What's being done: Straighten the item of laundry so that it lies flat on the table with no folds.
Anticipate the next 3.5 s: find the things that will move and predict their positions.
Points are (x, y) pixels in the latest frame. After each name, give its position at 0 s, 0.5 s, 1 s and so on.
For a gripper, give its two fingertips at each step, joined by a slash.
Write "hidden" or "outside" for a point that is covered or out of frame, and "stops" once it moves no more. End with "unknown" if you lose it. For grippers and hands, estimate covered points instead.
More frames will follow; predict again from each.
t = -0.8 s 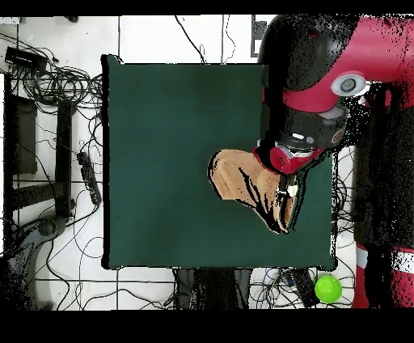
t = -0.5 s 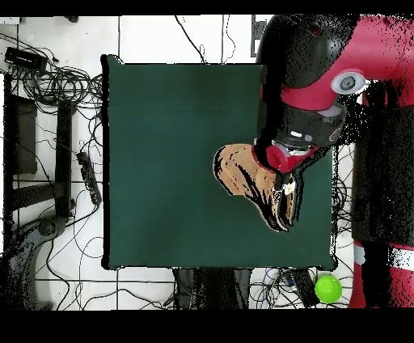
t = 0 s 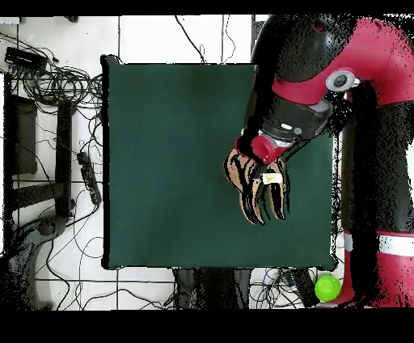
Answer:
tan cloth: (255, 181) (219, 151) (218, 145) (220, 148) (226, 154) (243, 164) (249, 174) (248, 182)
gripper: (260, 176)/(260, 176) (227, 151)/(227, 151) (214, 147)/(214, 147) (218, 152)/(218, 152) (239, 159)/(239, 159) (262, 172)/(262, 172) (267, 186)/(267, 186) (265, 204)/(265, 204)

